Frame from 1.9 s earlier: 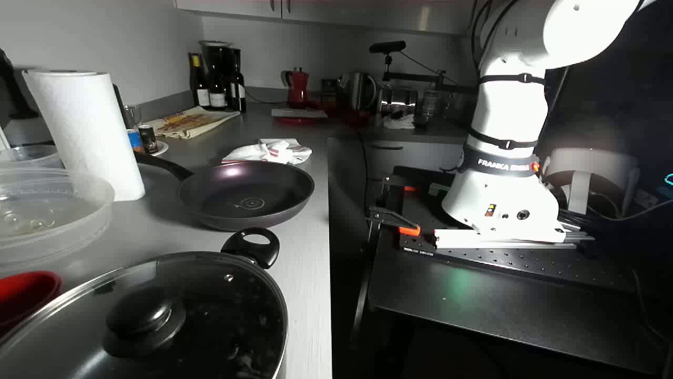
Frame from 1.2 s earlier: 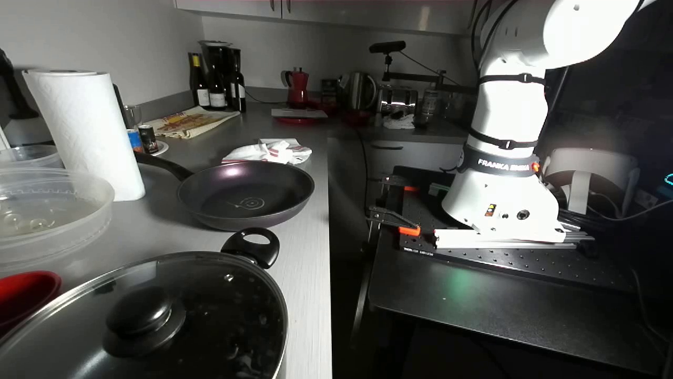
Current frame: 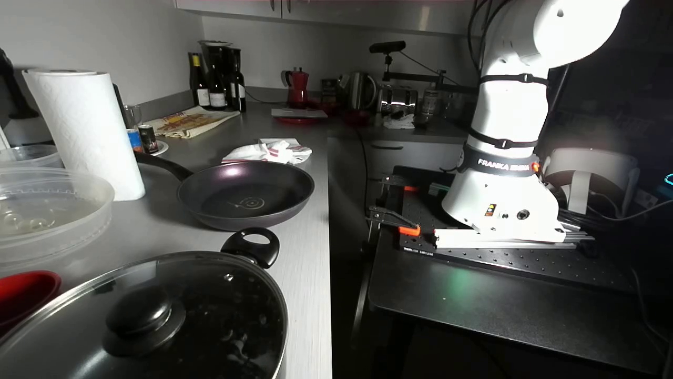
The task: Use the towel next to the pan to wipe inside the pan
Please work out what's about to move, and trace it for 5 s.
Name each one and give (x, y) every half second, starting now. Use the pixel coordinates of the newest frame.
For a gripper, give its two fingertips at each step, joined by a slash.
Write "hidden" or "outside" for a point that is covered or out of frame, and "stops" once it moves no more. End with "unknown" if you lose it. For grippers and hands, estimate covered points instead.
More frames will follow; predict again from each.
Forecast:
gripper: (300, 3)/outside (278, 35)/(257, 31) (272, 58)/(247, 54) (269, 77)/(244, 76) (264, 104)/(241, 105) (267, 129)/(245, 133) (271, 145)/(249, 150) (275, 153)/(254, 158) (272, 158)/(259, 161) (264, 161)/(262, 161) (259, 147)/(256, 147)

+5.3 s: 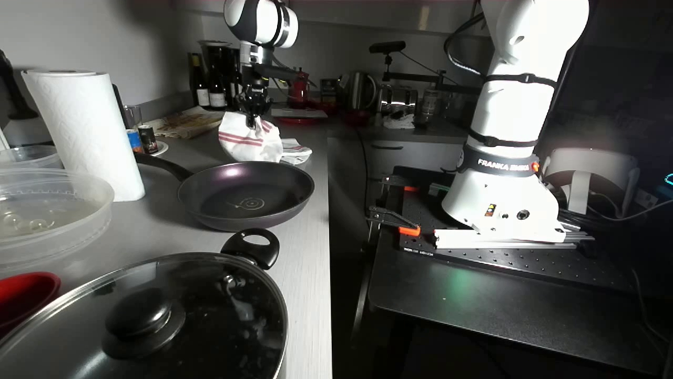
white towel with red stripes: (250, 139) (243, 126) (240, 131) (251, 156) (254, 177) (252, 183) (248, 184) (241, 188) (233, 197) (240, 204) (255, 200)
gripper: (256, 129)/(253, 129) (249, 111)/(246, 112) (243, 110)/(240, 110) (255, 136)/(253, 136) (258, 161)/(256, 162) (257, 180)/(255, 182) (251, 184)/(249, 185) (244, 182)/(242, 183) (230, 195)/(227, 197) (239, 209)/(238, 211) (262, 202)/(260, 204)

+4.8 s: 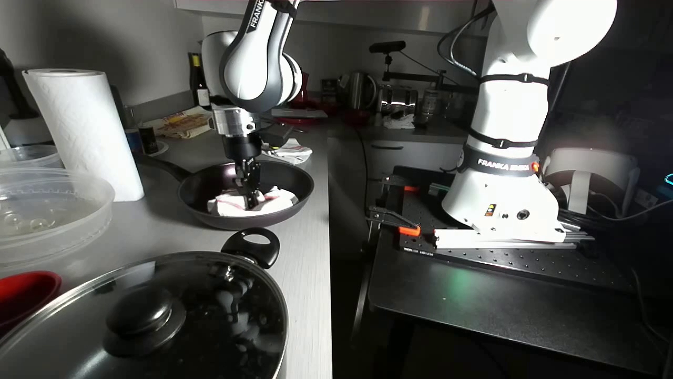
white towel with red stripes: (251, 205) (261, 193) (264, 182) (258, 187) (249, 198) (252, 196) (255, 194) (255, 183) (246, 161) (243, 128) (254, 122)
gripper: (253, 208)/(252, 210) (271, 190)/(269, 192) (269, 175)/(267, 176) (259, 180)/(258, 181) (250, 195)/(248, 197) (247, 209)/(246, 212) (253, 197)/(252, 199) (259, 172)/(257, 173) (246, 150)/(244, 151) (249, 104)/(246, 104) (261, 109)/(258, 108)

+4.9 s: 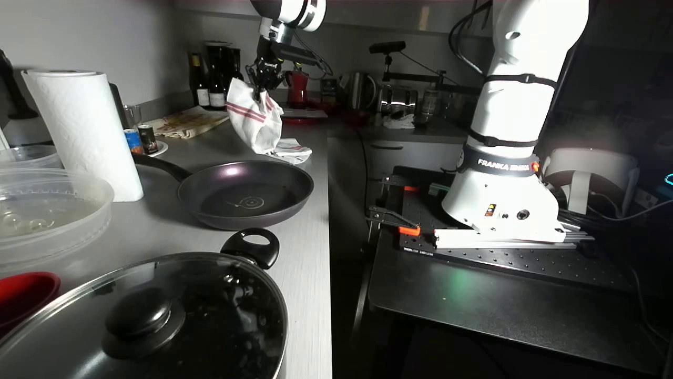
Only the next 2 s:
white towel with red stripes: (254, 118) (254, 135) (254, 152) stops
gripper: (260, 102)/(257, 102) (260, 134)/(257, 134) (260, 154)/(257, 155) (263, 157)/(251, 159) (267, 150)/(244, 154)

